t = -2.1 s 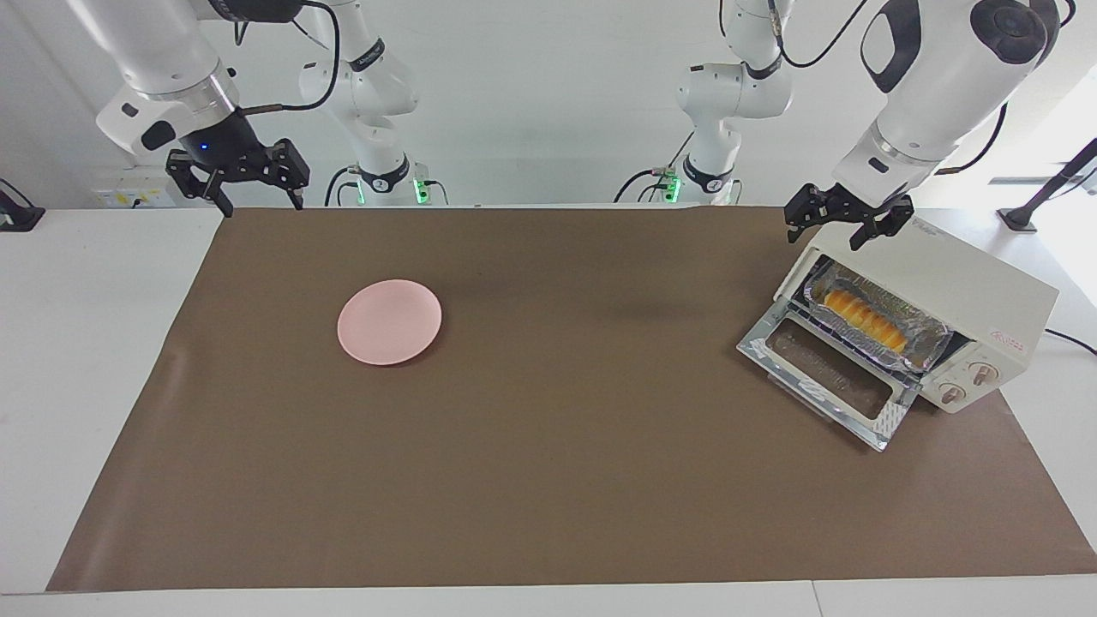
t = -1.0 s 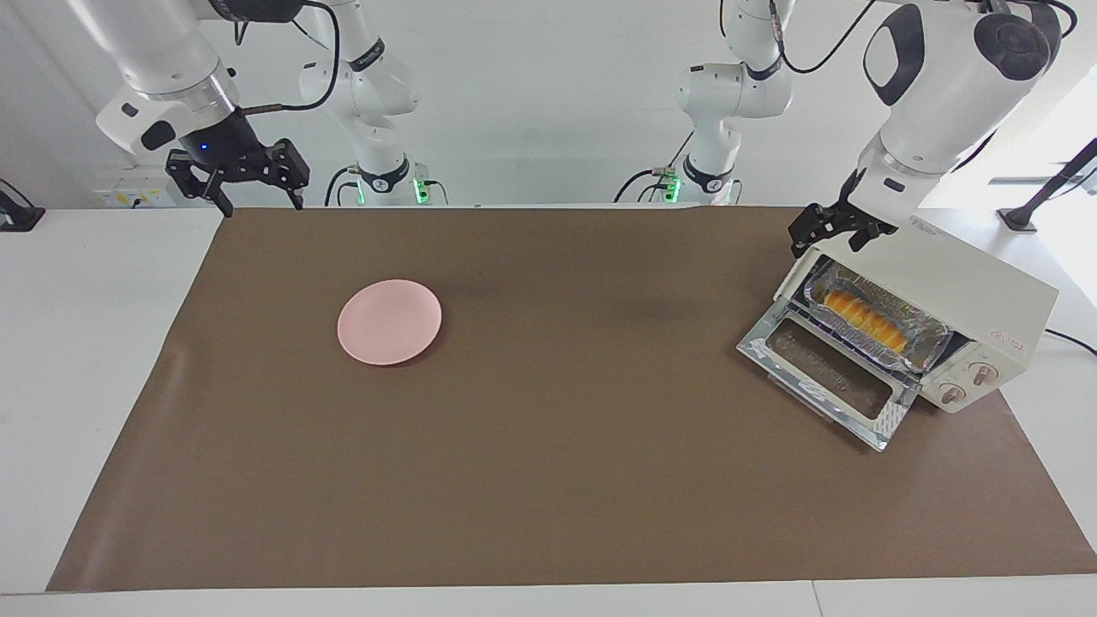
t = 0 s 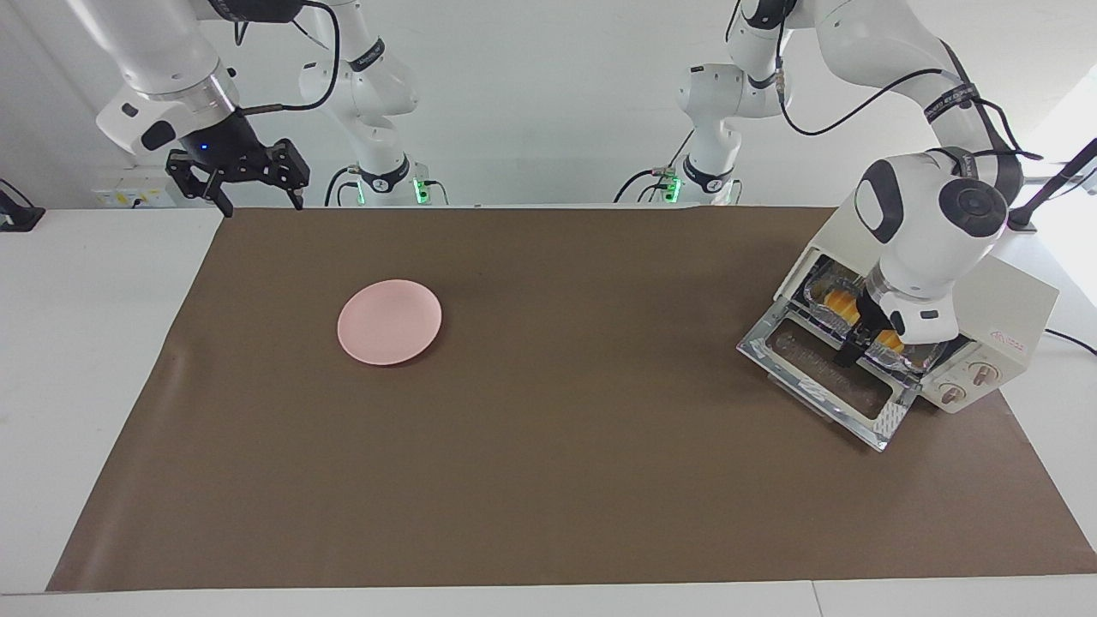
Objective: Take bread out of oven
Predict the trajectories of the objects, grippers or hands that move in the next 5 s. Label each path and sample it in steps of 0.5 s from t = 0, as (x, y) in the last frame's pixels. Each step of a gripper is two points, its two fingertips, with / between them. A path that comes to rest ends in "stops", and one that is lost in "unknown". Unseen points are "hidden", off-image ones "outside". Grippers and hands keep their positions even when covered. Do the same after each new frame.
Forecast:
yellow ridged bread: (864, 319) (864, 319) (861, 327) (815, 339) (691, 357) (612, 358) (598, 355) stops
foil tray: (874, 317) (874, 317) (871, 323) (826, 336) (702, 354) (626, 350) (609, 348) stops
robot's left gripper: (844, 363)/(868, 326) (830, 359)/(855, 323) (833, 354)/(842, 338) (806, 357)/(806, 356) (632, 349)/(632, 348) (580, 348)/(581, 348) (574, 345)/(576, 345) (575, 348)/(614, 344) (681, 320)/(729, 307) (767, 253)/(817, 243) (766, 237)/(815, 228)
robot's right gripper: (231, 211)/(297, 205) (232, 211)/(297, 205) (238, 206)/(302, 200) (238, 206)/(302, 200) (238, 206)/(302, 199) (236, 206)/(300, 199) (234, 206)/(298, 199) (235, 206)/(299, 200) (296, 239)/(358, 232) (447, 308)/(501, 304) (533, 369)/(581, 369)

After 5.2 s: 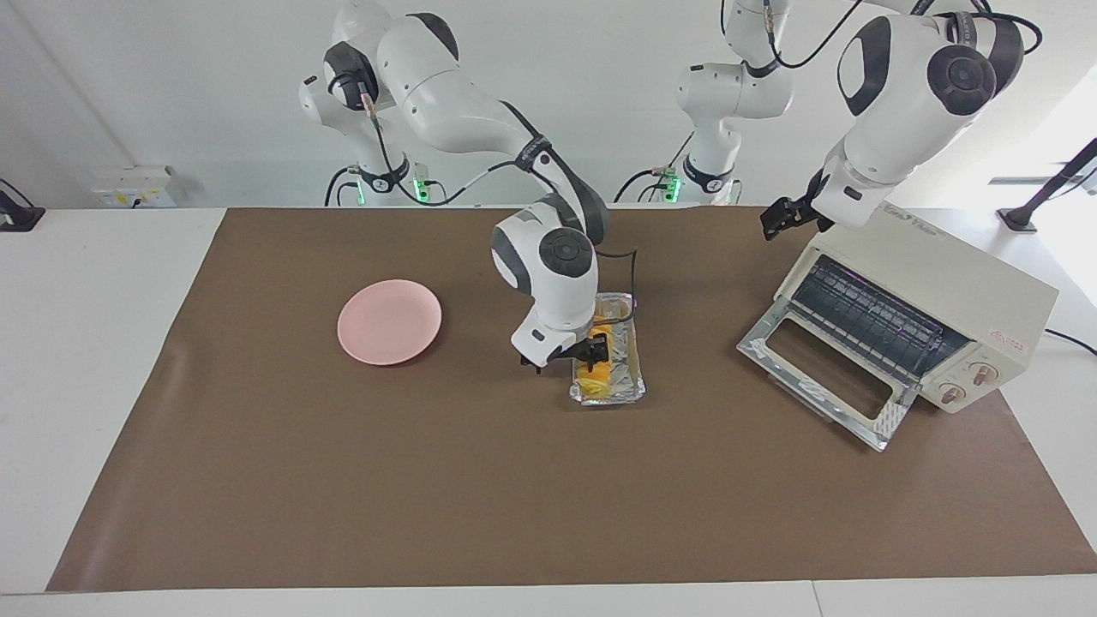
yellow ridged bread: (593, 355) (593, 355) (574, 363) (528, 379) (417, 415) (384, 435) (387, 440) stops
foil tray: (603, 348) (603, 348) (585, 356) (538, 373) (424, 412) (387, 432) (392, 435) stops
robot's right gripper: (539, 371)/(586, 370) (553, 378)/(580, 376) (568, 384)/(569, 384) (496, 407)/(497, 407) (380, 452)/(381, 452) (356, 480)/(357, 479) (341, 458)/(373, 452) (361, 450)/(415, 440) (378, 452)/(426, 443) (376, 451)/(424, 443) (388, 454)/(407, 451)

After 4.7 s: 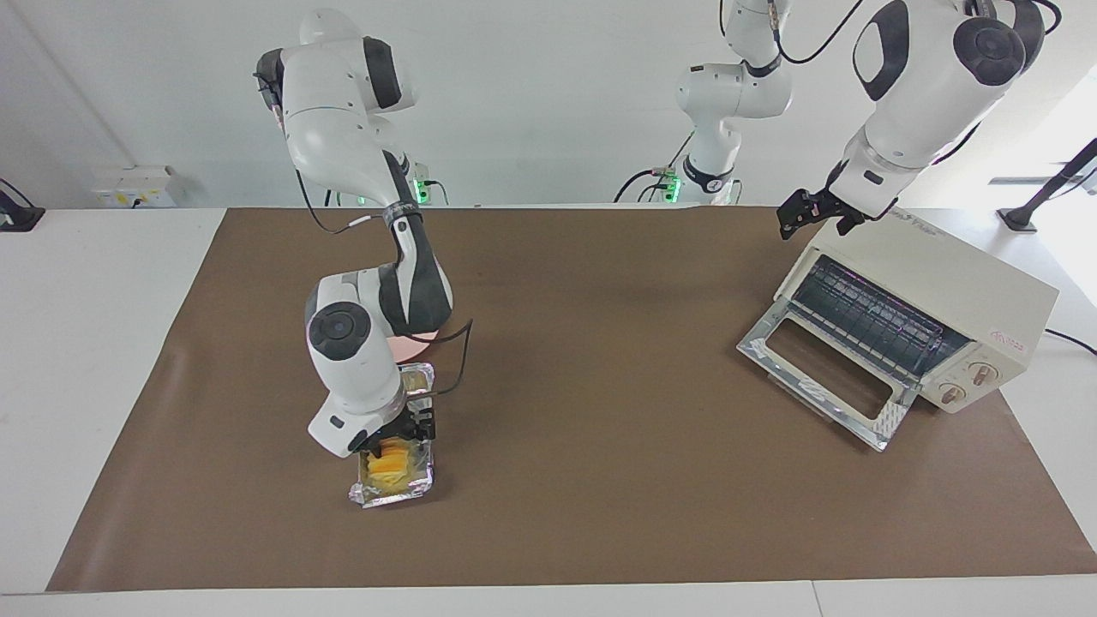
yellow ridged bread: (389, 439) (392, 434) (385, 399) (374, 340) (384, 306) (392, 310) stops
robot's right gripper: (378, 454)/(418, 447) (393, 451)/(401, 449) (383, 415)/(389, 414) (374, 342)/(381, 341) (384, 310)/(390, 309) (393, 319)/(398, 319) (390, 320)/(403, 318) (370, 310)/(415, 304) (323, 291)/(377, 281) (253, 226)/(314, 214) (232, 197)/(296, 187)

